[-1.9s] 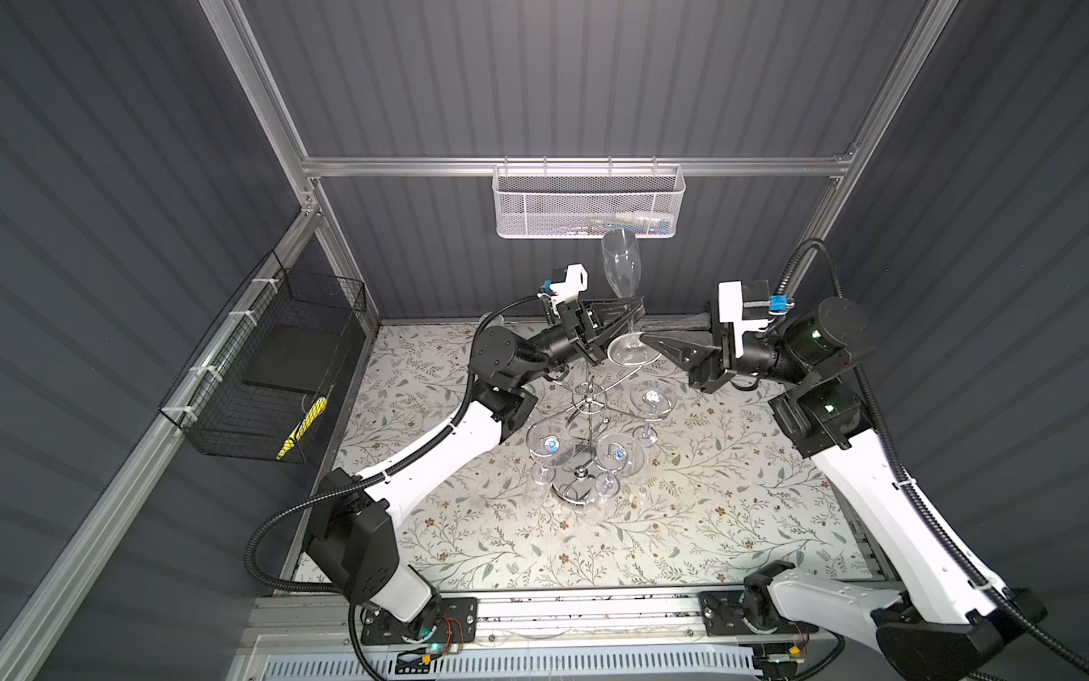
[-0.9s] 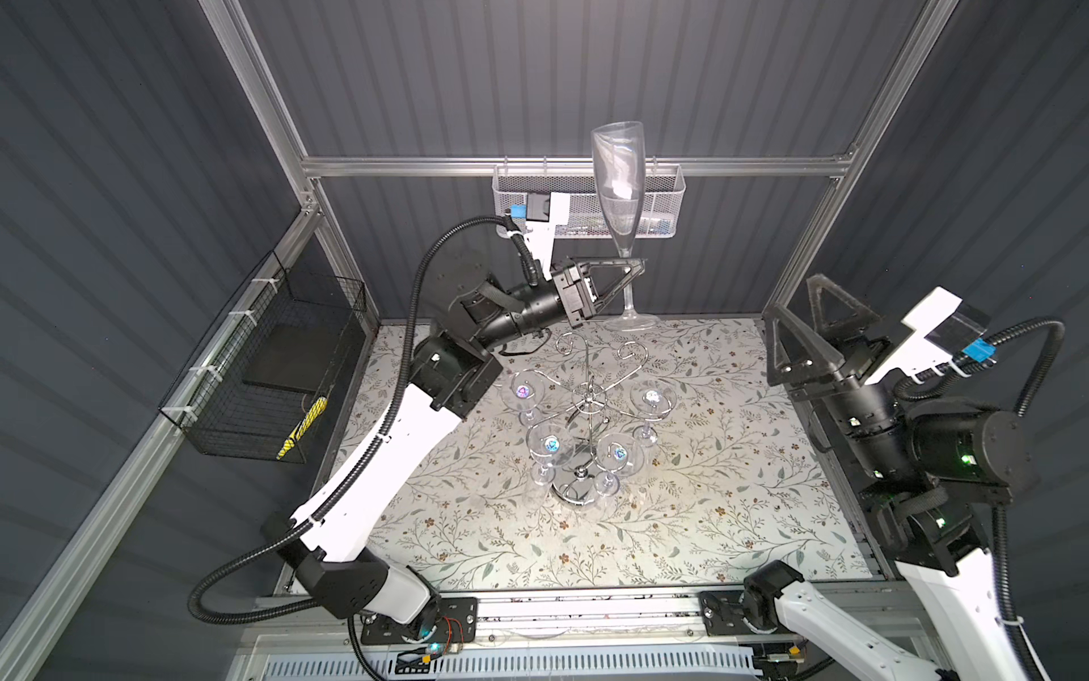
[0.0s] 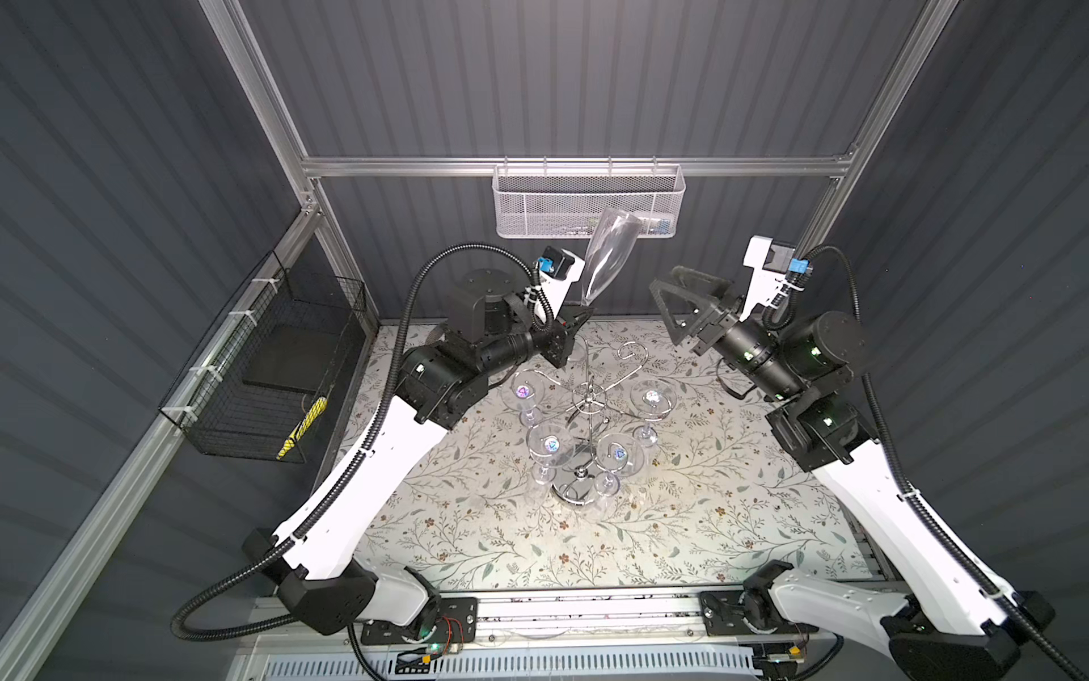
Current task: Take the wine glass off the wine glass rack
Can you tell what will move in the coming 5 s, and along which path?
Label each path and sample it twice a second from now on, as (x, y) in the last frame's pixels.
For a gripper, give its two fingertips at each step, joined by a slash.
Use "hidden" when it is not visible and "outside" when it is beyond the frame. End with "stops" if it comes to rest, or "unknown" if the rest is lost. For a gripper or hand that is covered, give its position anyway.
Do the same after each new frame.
clear tapered champagne flute: (601, 272) (604, 273) (608, 275) (609, 276) (609, 276) (615, 274) (689, 236) (702, 294) (694, 324) (686, 343) (686, 346)
robot's left gripper: (587, 307)/(591, 310) (590, 313)/(593, 316) (590, 315)/(593, 319) (588, 320)/(592, 324) (587, 320)/(591, 324) (548, 299)/(581, 329) (525, 305)/(561, 333) (515, 323)/(551, 345) (510, 345)/(544, 363) (499, 343)/(535, 358) (499, 345)/(535, 359)
robot's right gripper: (653, 282)/(673, 269) (619, 271)/(637, 253) (598, 258)/(616, 244) (597, 256)/(610, 246) (598, 255)/(609, 247) (604, 248)/(618, 235) (678, 205)/(703, 193) (689, 269)/(714, 263) (678, 313)/(700, 311) (674, 317)/(696, 315) (673, 324)/(695, 323)

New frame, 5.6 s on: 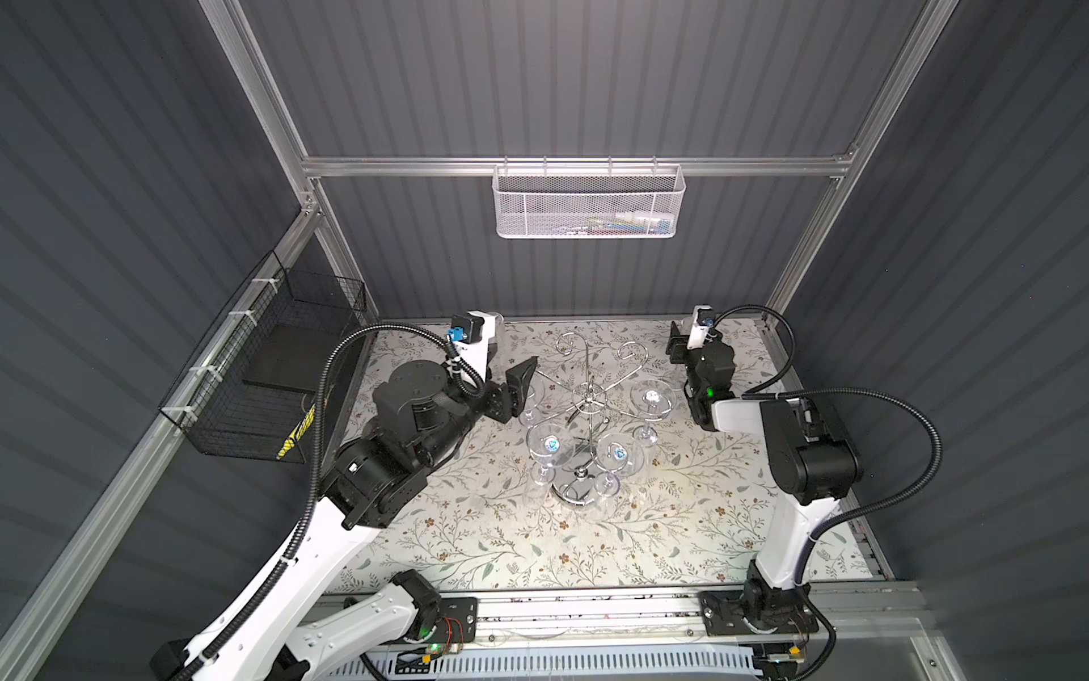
robot's left gripper: (499, 347)/(535, 360) (496, 347)/(532, 360) (490, 349)/(527, 361) (463, 358)/(503, 366) (450, 384)/(487, 386) (450, 387)/(485, 388) (450, 390)/(484, 388) stops
robot's right gripper: (672, 321)/(700, 321) (671, 329)/(710, 328) (695, 312)/(740, 312) (710, 323)/(742, 324) (695, 376)/(703, 382) (674, 390)/(676, 399) (673, 388)/(674, 395) (670, 386)/(671, 392) stops

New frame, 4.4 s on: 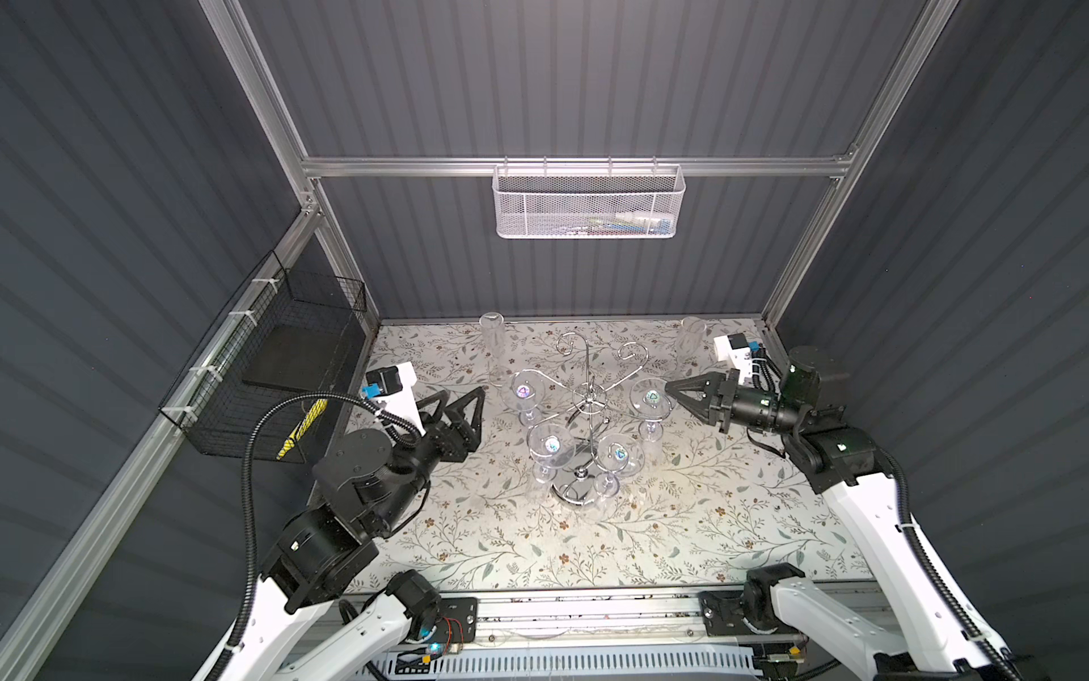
clear straight-sided champagne flute: (650, 414) (653, 412) (652, 410) (653, 409) (658, 411) (649, 409) (637, 401) (631, 382) (643, 371) (669, 353) (696, 322)
robot's left gripper: (450, 393)/(484, 391) (445, 395)/(479, 393) (443, 398)/(477, 396) (441, 399)/(475, 397) (437, 400)/(471, 398) (436, 400)/(470, 398) (427, 404)/(462, 401) (422, 405)/(459, 402) (420, 406)/(456, 403) (450, 386)/(483, 383) (537, 344)/(555, 333)
robot's right gripper: (666, 387)/(666, 389) (666, 387)/(666, 388) (669, 386)/(669, 387) (671, 384)/(671, 385) (676, 385)/(676, 386) (670, 390)/(670, 391) (652, 374)/(652, 375) (641, 354)/(641, 355) (656, 344)/(656, 345) (687, 331)/(687, 331) (717, 313)/(718, 313)

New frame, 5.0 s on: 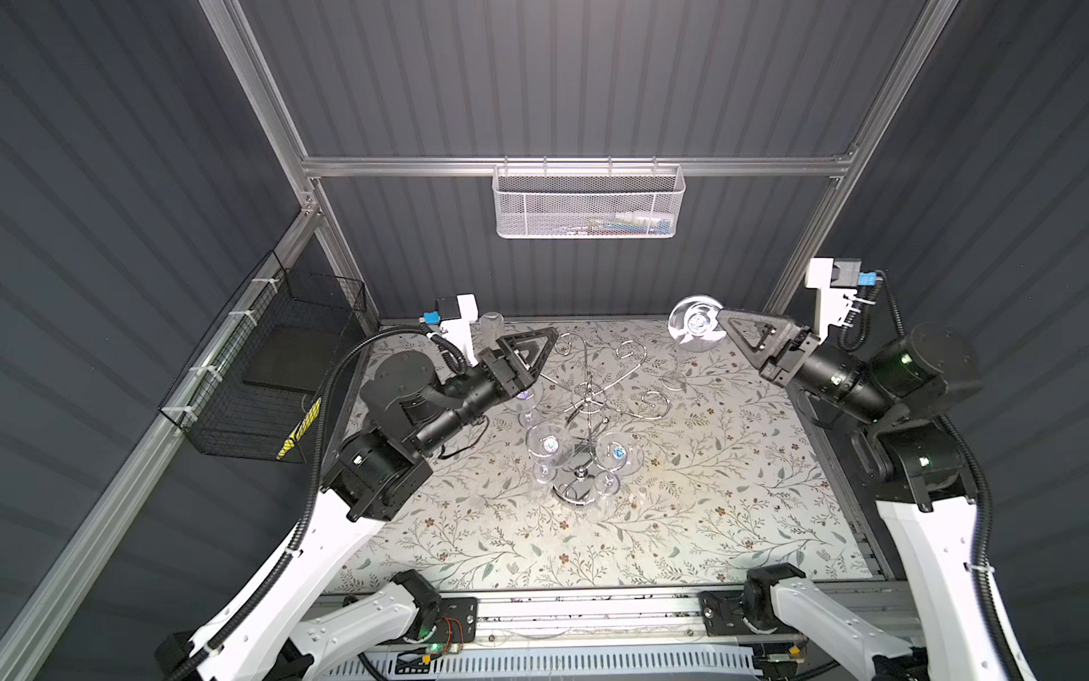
clear straight-sided champagne flute: (696, 322) (686, 298) (658, 294) (637, 294) (635, 297) (627, 283) (587, 225) (602, 264) (612, 286) (613, 292) (614, 295)
robot's left gripper: (537, 344)/(555, 333) (593, 333)/(594, 311) (635, 341)/(632, 316) (661, 344)/(657, 328) (657, 335)/(656, 332) (657, 338)/(656, 337) (610, 303)/(612, 304) (585, 335)/(588, 338) (580, 340)/(583, 343) (577, 349)/(580, 352) (576, 350)/(578, 353)
robot's right gripper: (717, 313)/(718, 313) (711, 336)/(711, 335) (678, 354)/(678, 352) (669, 360)/(668, 358) (665, 370)/(664, 367) (674, 404)/(680, 334) (732, 297)/(742, 267) (675, 266)/(676, 249) (626, 266)/(634, 253) (621, 258)/(632, 250) (619, 254)/(626, 249)

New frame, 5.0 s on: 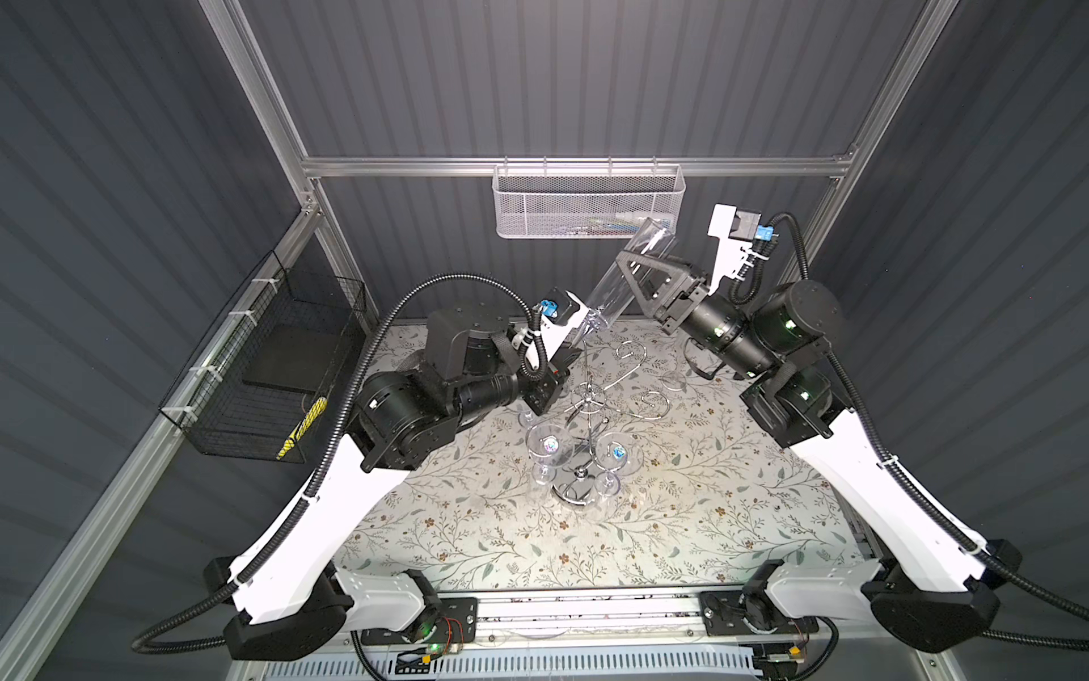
clear straight-sided champagne flute: (614, 295) (617, 293) (634, 284) (700, 271) (728, 320) (717, 371) (703, 384) stops
robot's left gripper: (576, 350)/(578, 353) (556, 345)/(574, 364) (516, 348)/(541, 371) (501, 357)/(525, 376) (509, 364)/(532, 382) (514, 371)/(536, 386) (516, 367)/(538, 380) (515, 370)/(536, 381) stops
robot's right gripper: (619, 254)/(626, 249) (619, 253)/(627, 247) (639, 238)/(652, 231) (706, 226)/(729, 218) (722, 288)/(747, 283) (707, 339)/(729, 336) (691, 350)/(711, 349) (689, 347)/(709, 347) (691, 348)/(711, 348) (681, 351)/(723, 352) (697, 342)/(743, 343)

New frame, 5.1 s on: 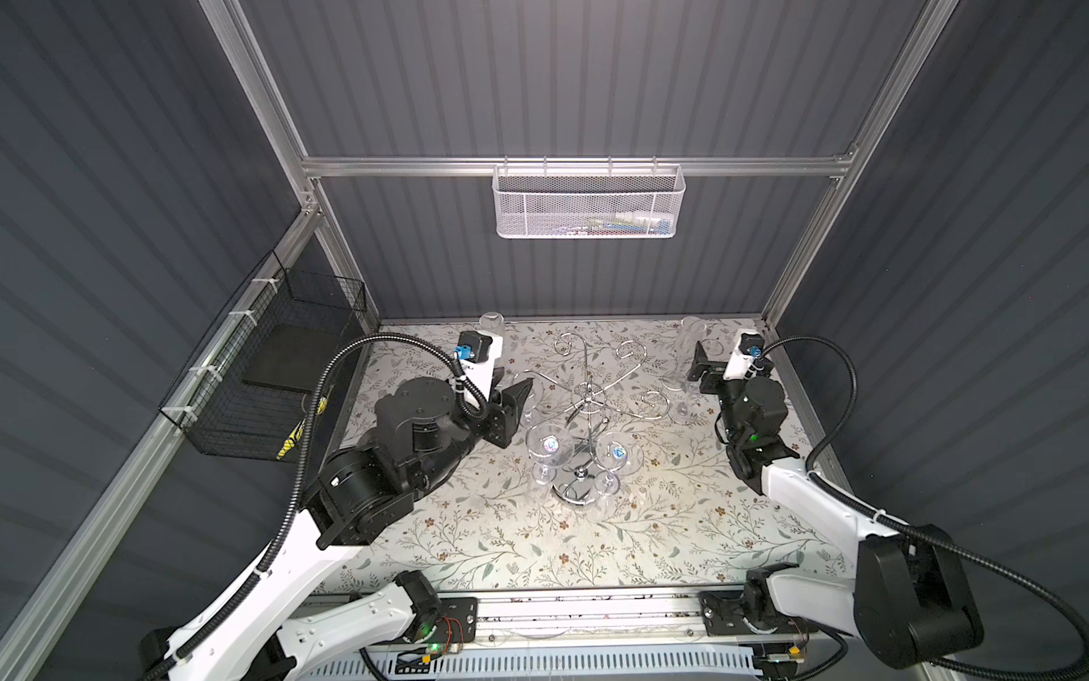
robot's left gripper: (505, 371)/(530, 382) (486, 381)/(513, 389) (470, 401)/(496, 406) (469, 407)/(496, 411) (474, 406)/(500, 410) (469, 405)/(496, 408) (470, 406)/(496, 409) (469, 406)/(496, 409) stops
robot's right gripper: (699, 342)/(746, 344) (731, 345)/(781, 355) (725, 368)/(760, 378) (707, 426)/(710, 438) (670, 461)/(671, 476) (642, 442)/(642, 454) (638, 444)/(639, 453) stops

